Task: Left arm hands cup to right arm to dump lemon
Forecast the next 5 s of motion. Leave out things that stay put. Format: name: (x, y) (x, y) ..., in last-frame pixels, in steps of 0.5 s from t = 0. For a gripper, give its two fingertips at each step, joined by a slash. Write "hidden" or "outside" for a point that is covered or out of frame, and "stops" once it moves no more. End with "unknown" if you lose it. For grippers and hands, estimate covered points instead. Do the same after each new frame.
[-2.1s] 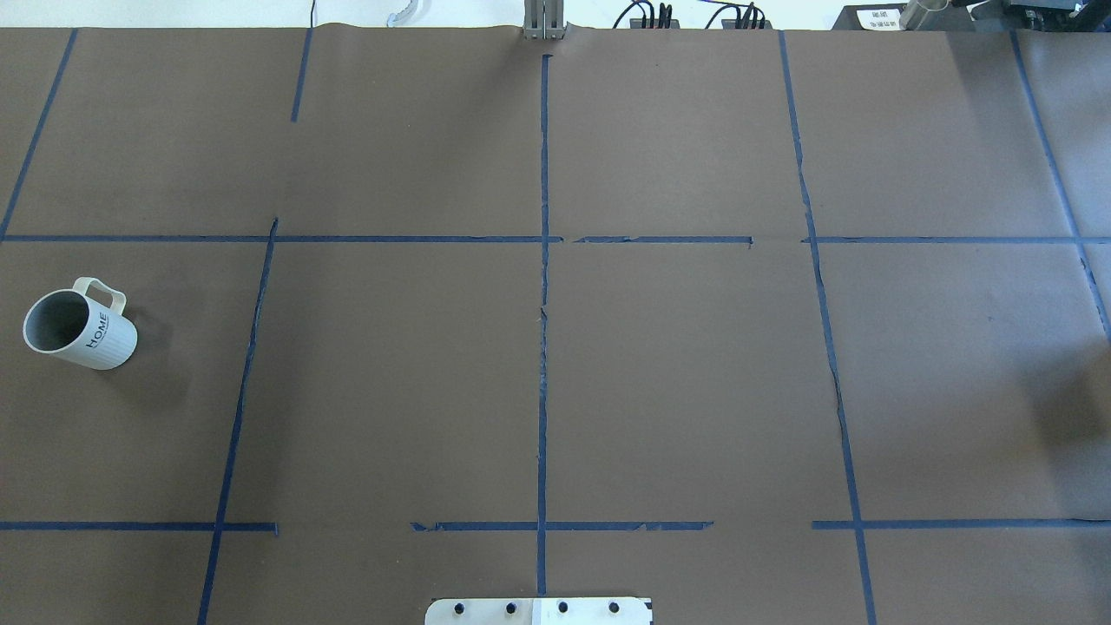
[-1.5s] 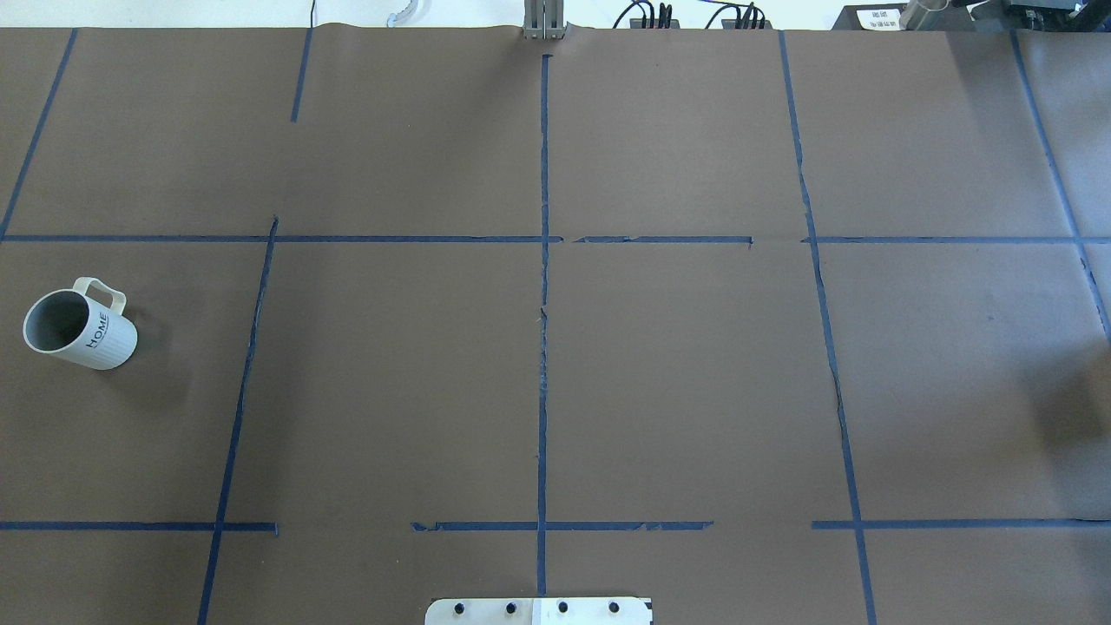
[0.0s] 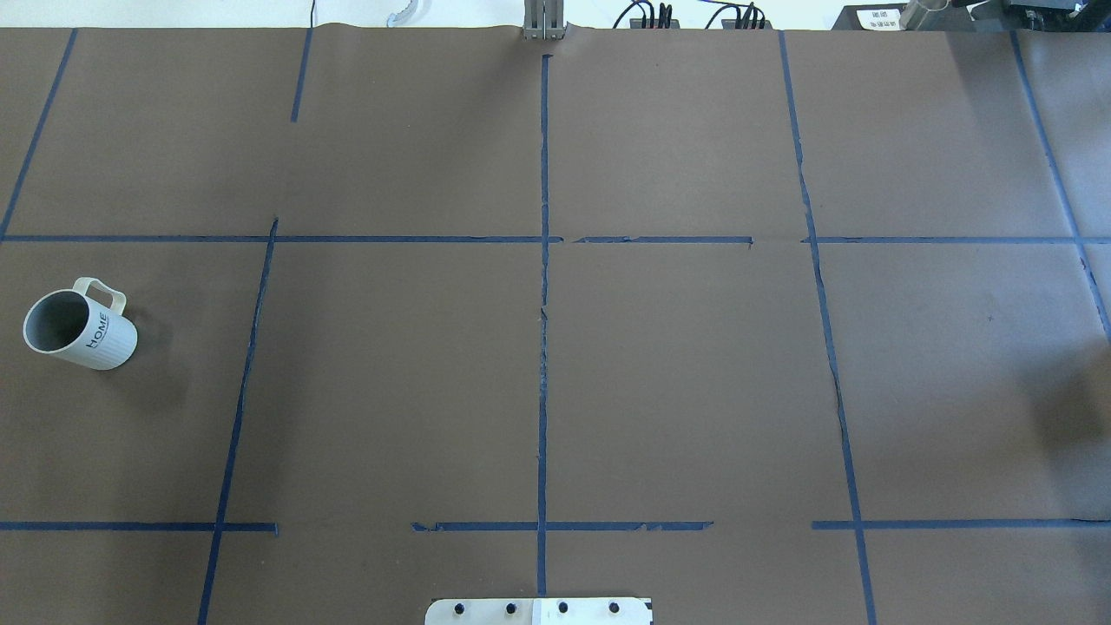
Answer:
white mug: (80, 325) (80, 325) (80, 325) (83, 325) (90, 325) (168, 280) (340, 239) (462, 217) (521, 199) (555, 204) (578, 226)
robot's left gripper: outside outside outside/(15, 313) outside/(51, 316) (31, 327)/(66, 329) (117, 270)/(120, 270) (301, 238)/(305, 237) (429, 228)/(433, 227) (490, 207)/(493, 206) (520, 207)/(523, 206) (542, 234)/(546, 233)
robot's right gripper: outside outside outside outside outside outside (971, 249)/(1023, 232) (809, 228)/(867, 203) (656, 271)/(719, 239) (573, 283)/(640, 251) (556, 281)/(625, 250)

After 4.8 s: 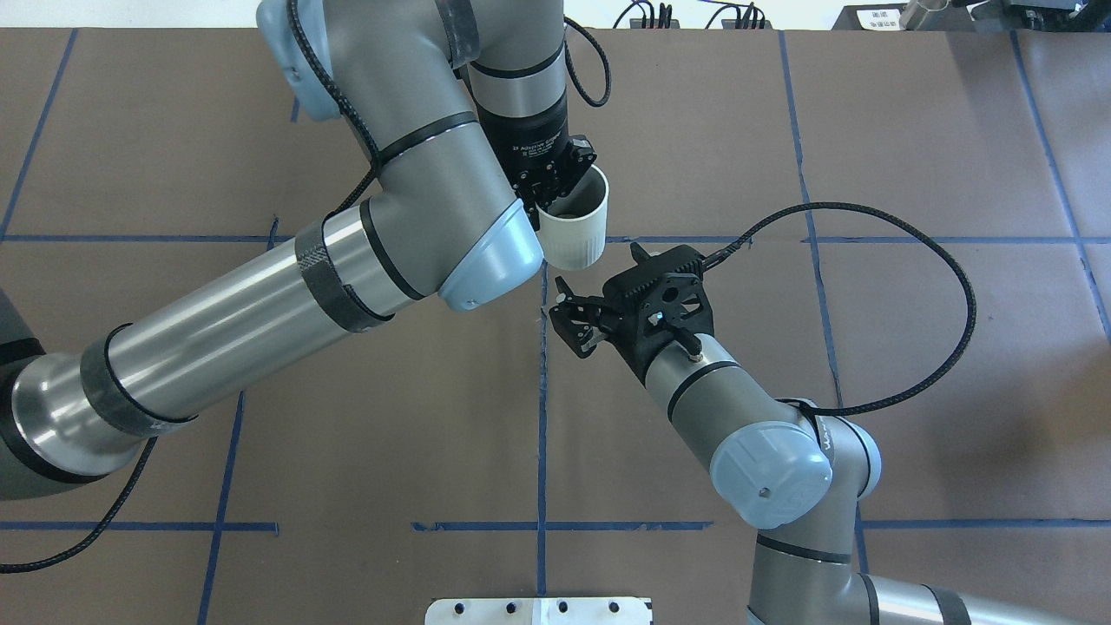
white mug: (571, 217) (586, 236) (592, 247) (598, 255) (599, 262) (659, 263) (785, 258) (925, 270) (1078, 297) hidden hidden
robot's left gripper: (535, 226)/(538, 224) (549, 244)/(553, 242) (555, 256)/(559, 255) (563, 268)/(567, 267) (566, 272)/(571, 271) (541, 278)/(594, 259) (500, 252)/(583, 220) (478, 245)/(559, 213) (465, 248)/(544, 216) stops
robot's right gripper: (560, 281)/(628, 251) (555, 282)/(624, 251) (556, 283)/(624, 252) (556, 280)/(625, 250) (563, 275)/(625, 248) (564, 282)/(624, 255) (681, 282)/(744, 256) (900, 275)/(966, 259) (1065, 289)/(1104, 288) outside outside

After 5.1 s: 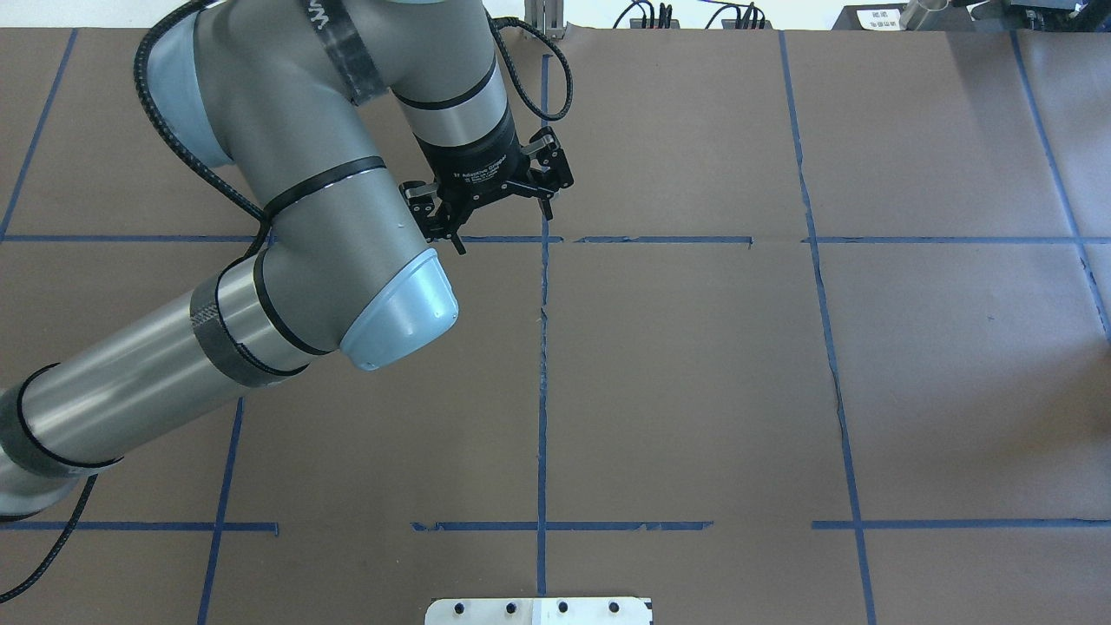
robot's right gripper: outside outside outside outside outside outside outside outside outside outside outside/(1093, 173)

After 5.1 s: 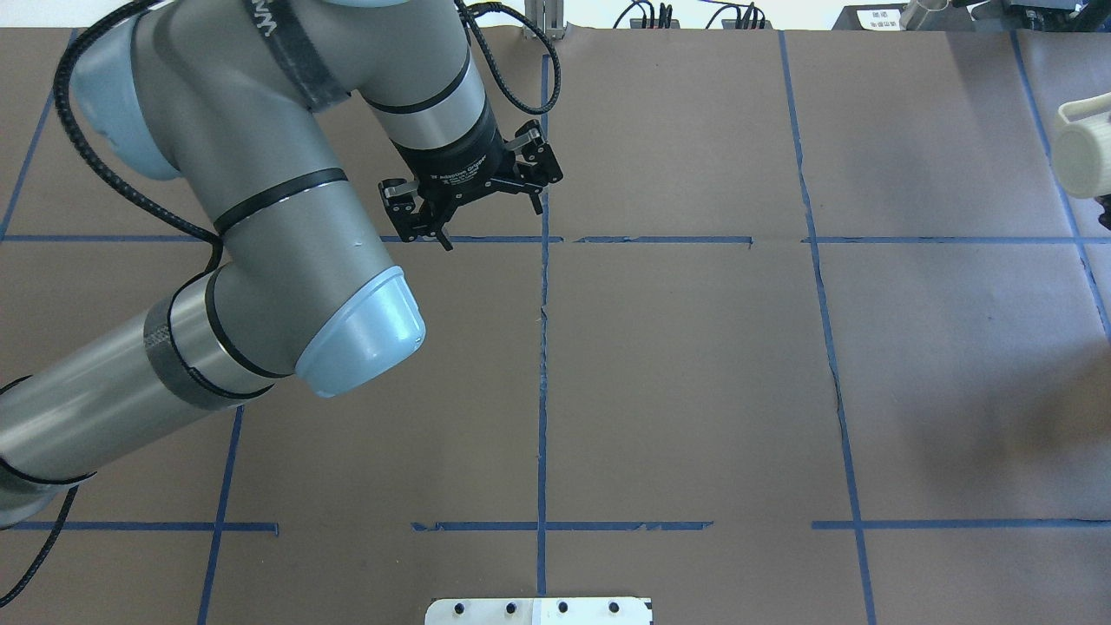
white mug: (1090, 149) (933, 146) (737, 172) (617, 244) (574, 276) (565, 273) (560, 272) (552, 271) stops
robot's left gripper: (451, 242)/(533, 209) (443, 247)/(527, 213) (442, 242)/(527, 208) (454, 233)/(537, 200) (484, 230)/(564, 200) (495, 263)/(569, 239) (496, 270)/(563, 250) (502, 276)/(552, 261) (500, 277)/(538, 266) (501, 277)/(531, 268) (510, 276)/(513, 275)
robot's right gripper: (1108, 116)/(1076, 170) (907, 136)/(934, 156) (689, 190)/(743, 190) (567, 262)/(629, 255) (534, 283)/(598, 275) (525, 279)/(590, 271) (523, 277)/(588, 269) (512, 272)/(578, 263) stops

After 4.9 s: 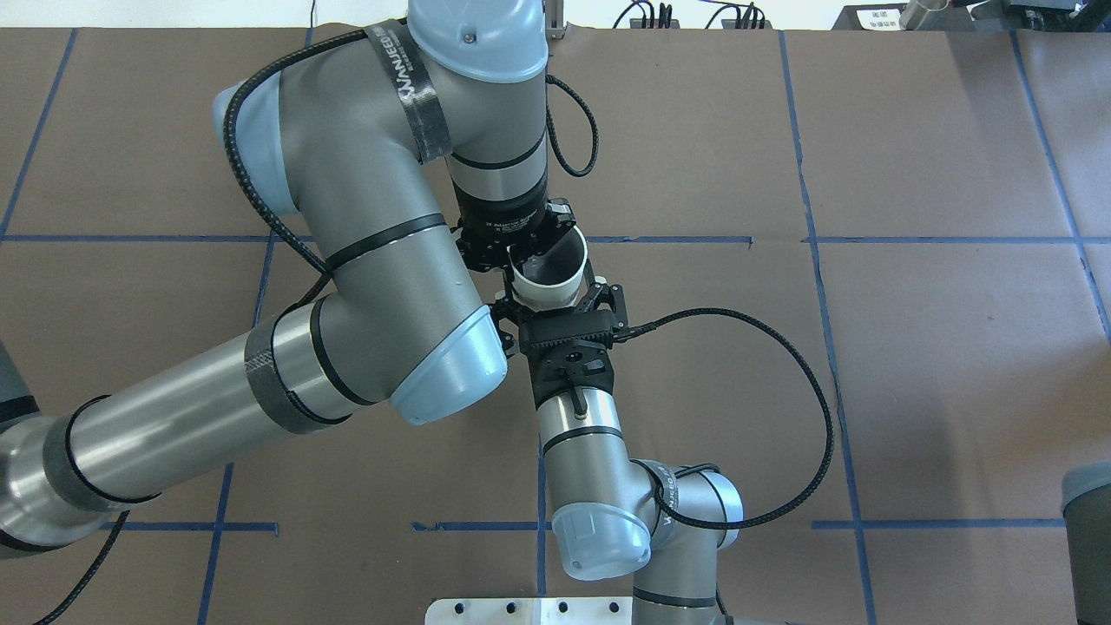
white mug: (549, 267) (550, 258) (457, 252) (323, 256) (178, 264) (90, 268) (61, 270) (75, 291) (83, 312) (82, 332) (80, 340)
robot's left gripper: (510, 276)/(514, 275) (510, 269)/(515, 267) (445, 252)/(450, 251) (264, 271)/(269, 271) (95, 268)/(100, 269) (19, 261)/(23, 262) outside/(1, 274) (31, 285)/(35, 285) (35, 331)/(38, 331) (34, 345)/(38, 345) (17, 343)/(55, 344)
robot's right gripper: (509, 274)/(580, 264) (524, 308)/(594, 295) (524, 320)/(593, 306) (590, 285)/(657, 270) (712, 255)/(775, 239) (898, 213)/(956, 201) (1093, 212)/outside outside stops

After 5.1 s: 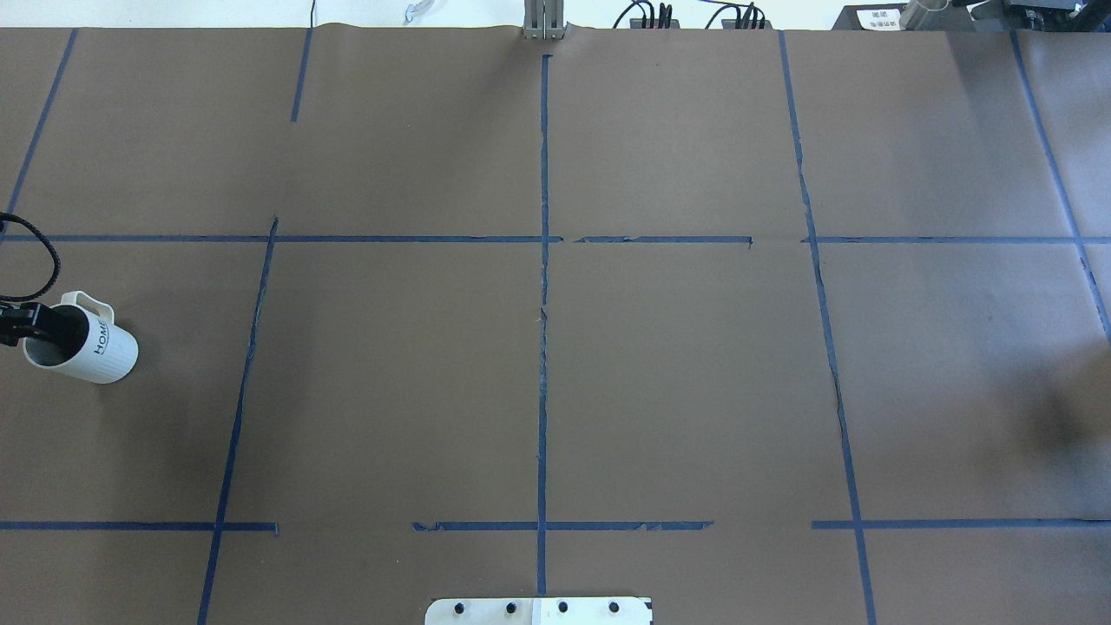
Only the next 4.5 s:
robot's left gripper: (11, 341)/(58, 342) outside/(14, 305) outside outside outside outside outside outside outside outside

